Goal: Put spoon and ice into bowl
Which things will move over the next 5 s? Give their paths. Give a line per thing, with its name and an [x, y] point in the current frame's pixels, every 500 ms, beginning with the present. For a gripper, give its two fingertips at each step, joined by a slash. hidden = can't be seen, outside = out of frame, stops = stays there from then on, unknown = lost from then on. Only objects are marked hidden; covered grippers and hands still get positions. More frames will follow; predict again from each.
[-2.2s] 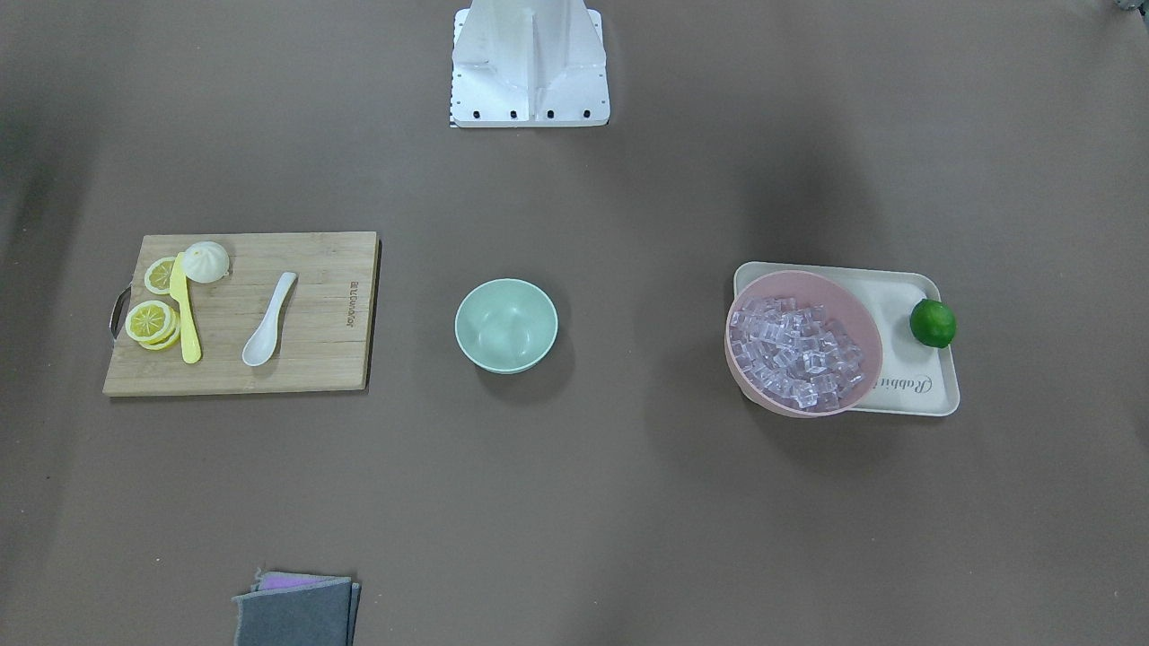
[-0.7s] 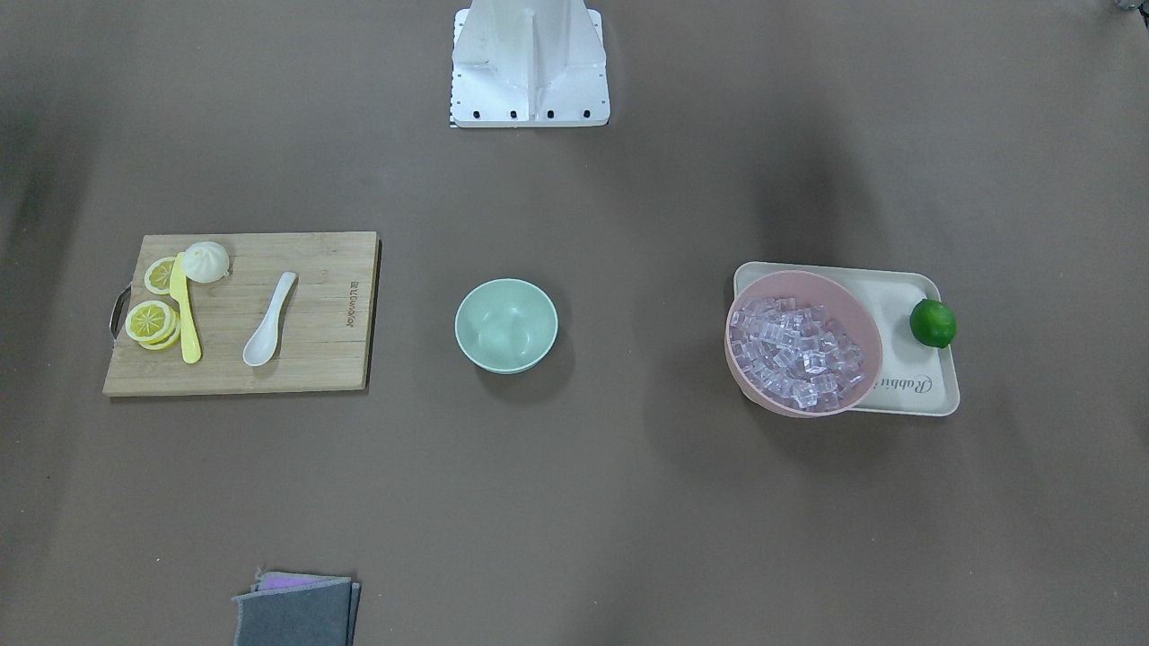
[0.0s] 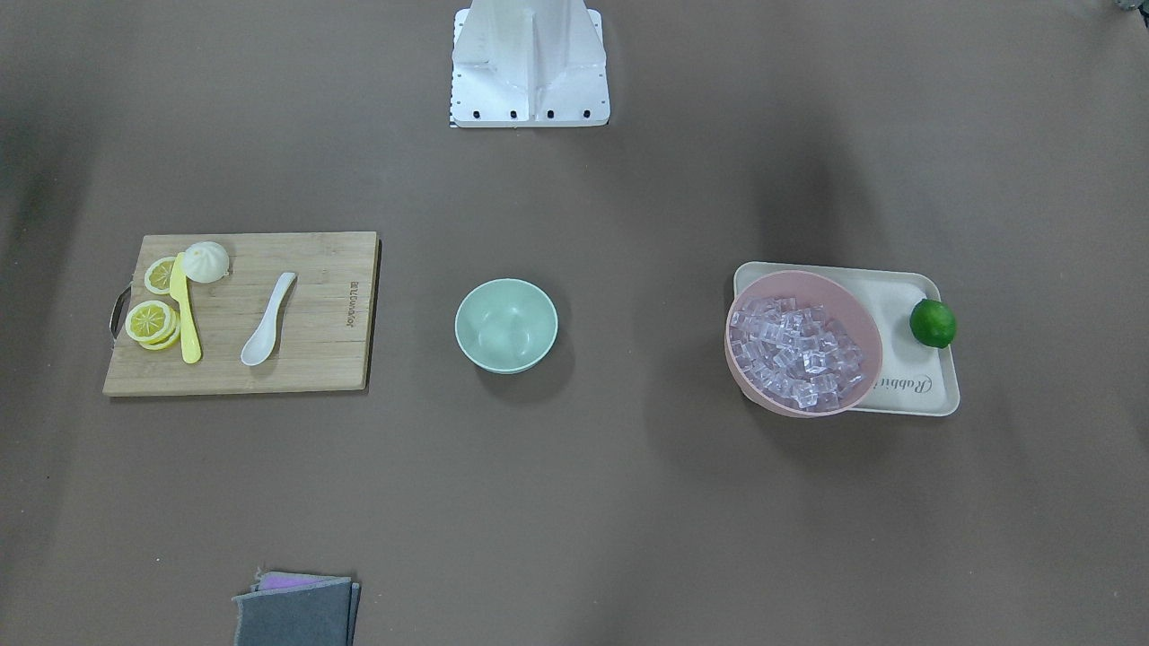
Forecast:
robot's left gripper: outside outside outside outside outside outside [1138, 276]/[1073, 269] [1009, 282]/[949, 285] [905, 290]/[844, 289] [833, 300]/[773, 295] [809, 312]/[759, 308]

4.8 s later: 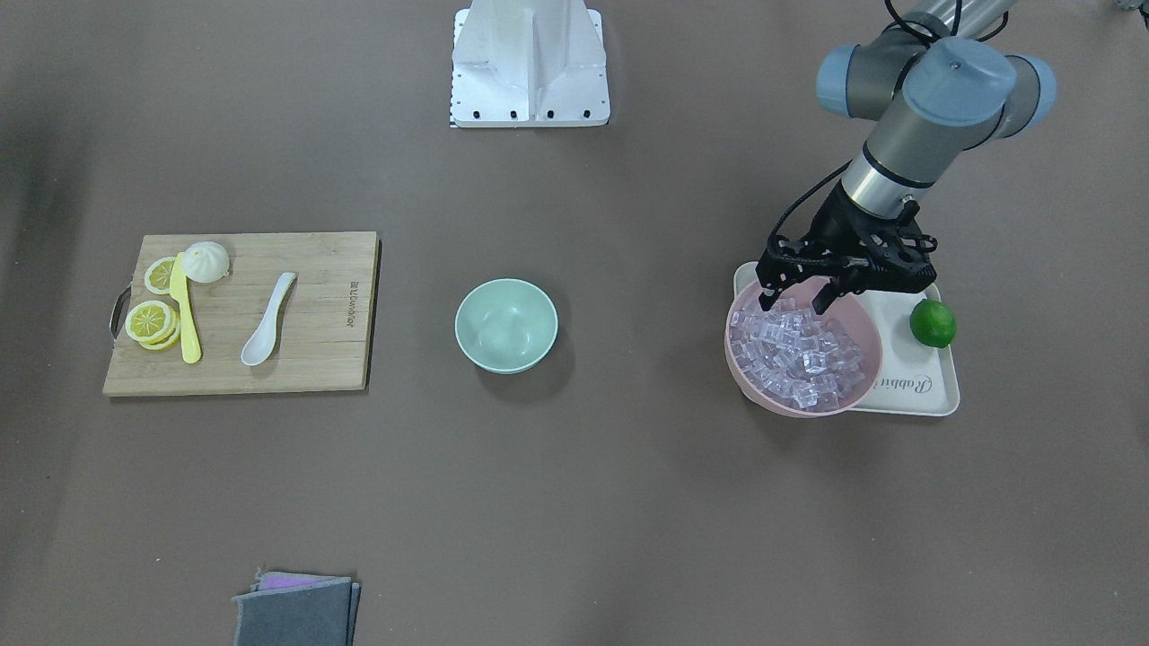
robot's left gripper: [818, 310]/[764, 306] [809, 313]/[759, 315] [827, 321]/[786, 342] [833, 322]/[800, 358] [816, 312]/[790, 351] [781, 298]/[758, 337] [784, 300]/[761, 340] [799, 309]/[778, 350] [794, 317]/[775, 359] [785, 318]/[766, 360] [787, 325]/[771, 357]

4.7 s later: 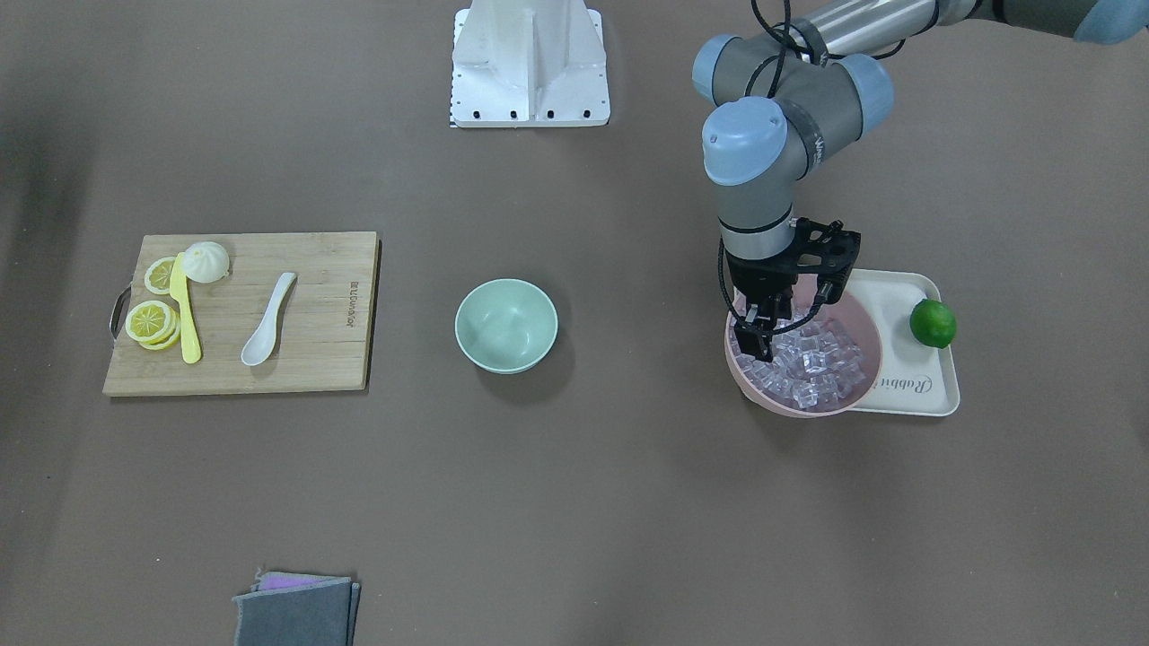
clear ice cube: [768, 336] [771, 338] [774, 333] [784, 325] [778, 318] [688, 318] [598, 319] [533, 323] [511, 329] [500, 324] [496, 322]
robot's left gripper: [785, 320]/[767, 359] [787, 328]/[774, 355] [786, 328]/[779, 342] [818, 307]/[809, 322] [771, 319]/[760, 333] [647, 310]/[634, 323] [576, 326]/[562, 337] [539, 319]/[525, 328] [520, 329]/[506, 338] [506, 323]/[492, 332] [503, 321]/[488, 330]
robot's right gripper: outside outside outside outside outside [52, 273]/outside [178, 278]/[114, 277] [244, 276]/[181, 276] [291, 281]/[228, 278] [298, 292]/[235, 287] [301, 307]/[244, 302]

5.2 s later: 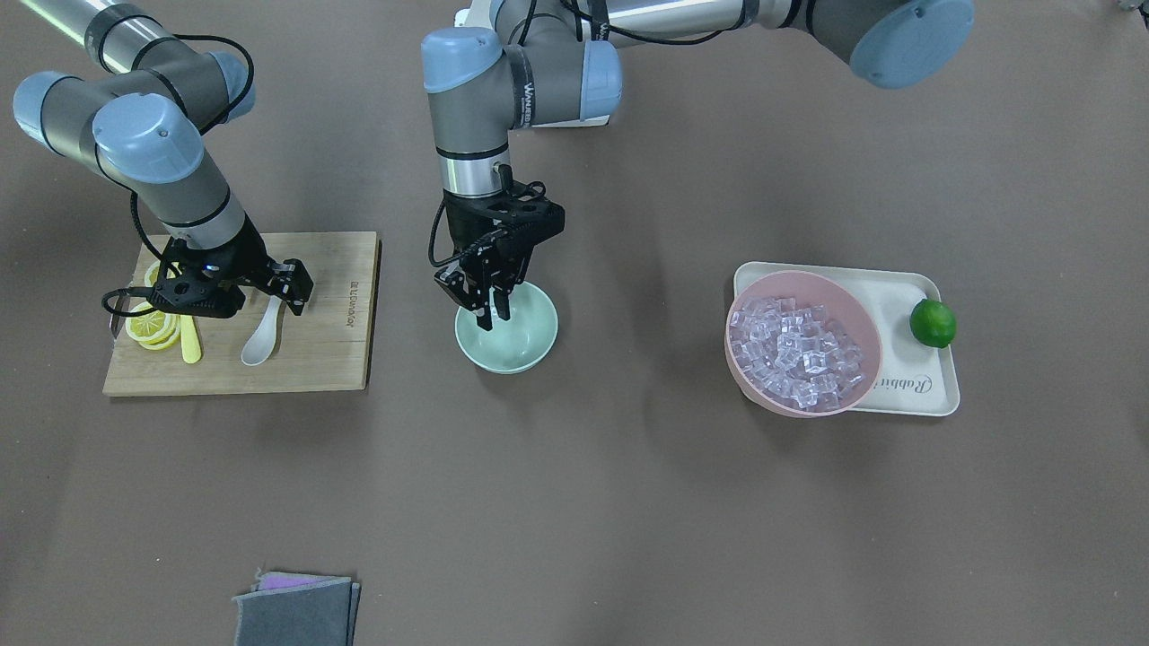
white ceramic spoon: [267, 323] [267, 323] [268, 322] [271, 316] [337, 308] [405, 300] [455, 301] [488, 311] [521, 321] stops
clear ice cube: [494, 321] [505, 331] [516, 339] [524, 332] stops
robot's left gripper: [503, 321]/[488, 329] [507, 323]/[492, 331] [523, 312]/[480, 336] [530, 299]/[476, 325] [651, 237]/[578, 248] [774, 242]/[693, 246] [843, 248]/[755, 253] [880, 256]/[790, 264] [886, 259]/[796, 268] [939, 267]/[849, 279] [1035, 320]/[951, 332]
robot's right gripper: [299, 311]/[245, 305] [291, 313]/[256, 309] [282, 313]/[268, 311] [287, 304]/[275, 302] [322, 285]/[308, 284] [404, 281]/[390, 281] [486, 291]/[472, 292] [525, 294]/[510, 295] [534, 286]/[478, 288] [410, 297]/[332, 306] [247, 318]/[160, 321]

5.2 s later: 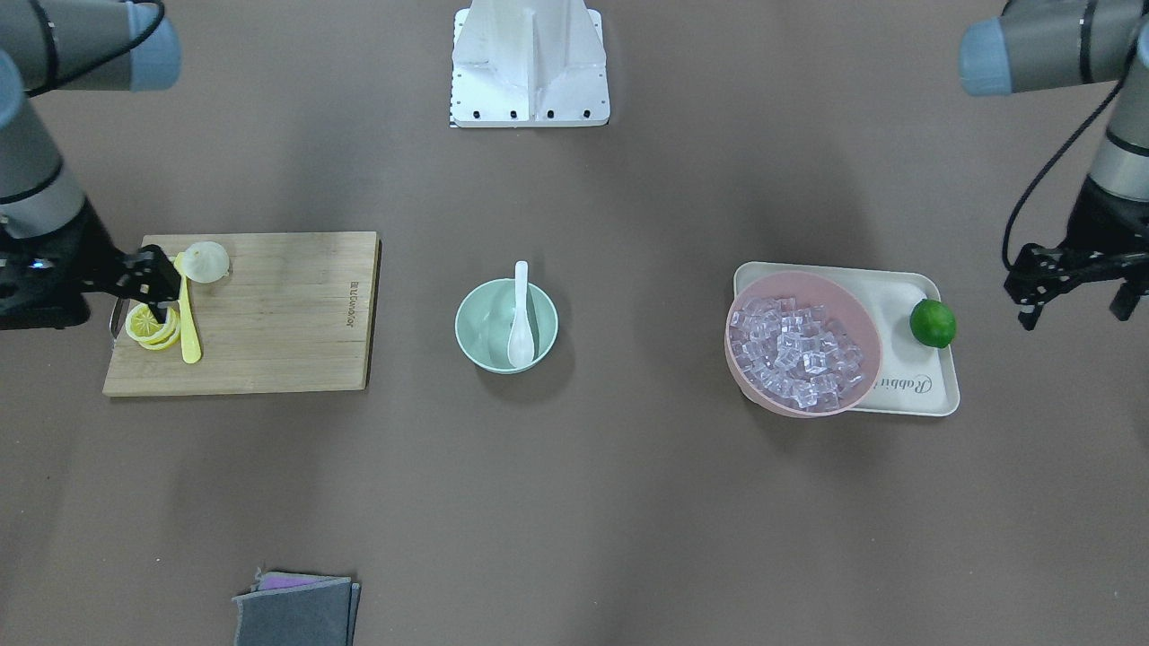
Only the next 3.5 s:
robot's left gripper: [1108, 318]/[1021, 327] outside/[1136, 293] outside outside stops
robot's right gripper: [165, 317]/[72, 321] outside outside outside outside stops

